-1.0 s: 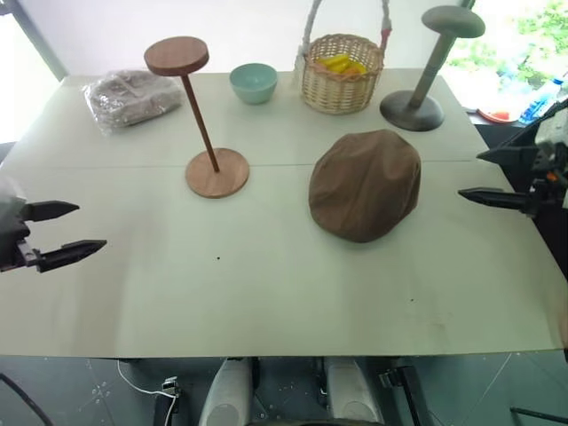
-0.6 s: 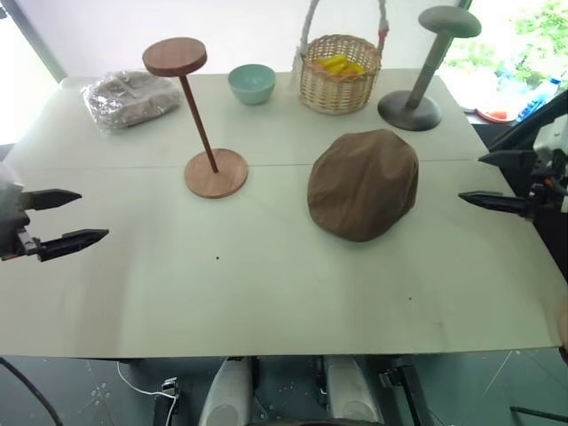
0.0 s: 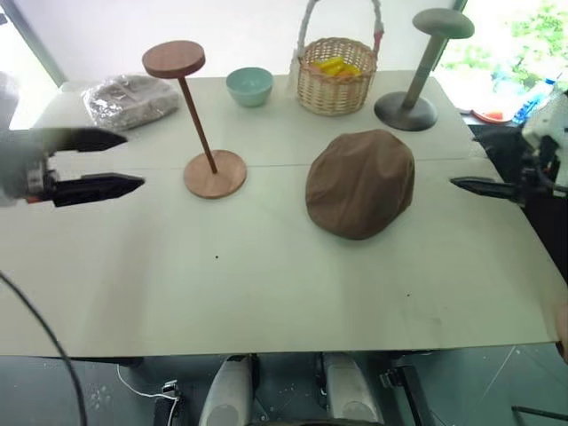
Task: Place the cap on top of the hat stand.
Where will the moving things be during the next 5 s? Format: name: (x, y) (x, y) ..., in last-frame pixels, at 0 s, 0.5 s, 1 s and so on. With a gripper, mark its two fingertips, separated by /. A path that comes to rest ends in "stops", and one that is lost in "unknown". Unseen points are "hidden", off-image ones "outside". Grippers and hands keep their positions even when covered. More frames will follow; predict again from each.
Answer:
brown flat cap: (362, 185) (362, 185) (362, 185) (357, 180) (360, 182) (359, 156) (333, 29) (190, 7) (143, 41) (149, 80) (162, 89)
left gripper: (128, 139)/(146, 180) (210, 191)/(199, 238) (233, 185)/(221, 229) (233, 177)/(222, 219) (233, 168)/(223, 211) (215, 144)/(213, 187) (120, 53)/(149, 94) outside outside outside (48, 89)/(84, 116)
right gripper: (471, 139)/(449, 180) (382, 186)/(365, 233) (364, 218)/(342, 249) (345, 190)/(335, 223) (337, 197)/(337, 210) (339, 170)/(341, 177) (327, 34)/(326, 43) outside (125, 51)/(130, 59) (134, 97)/(141, 110) (135, 100)/(152, 151)

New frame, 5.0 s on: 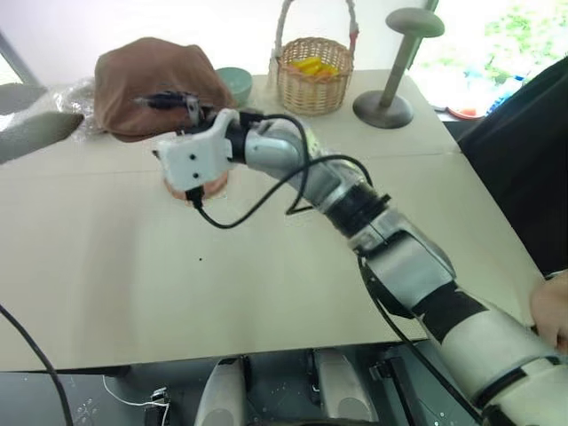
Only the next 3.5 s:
left gripper: (48, 89)/(84, 116) (117, 91)/(146, 143) (145, 101)/(170, 161) (147, 108)/(164, 141) (140, 108)/(151, 127) (126, 104)/(147, 135) (113, 100)/(143, 143) (105, 97)/(143, 152)
right gripper: (135, 100)/(152, 151) (260, 83)/(252, 149) (359, 86)/(358, 130) (374, 74)/(369, 114) (381, 69)/(375, 106) stops

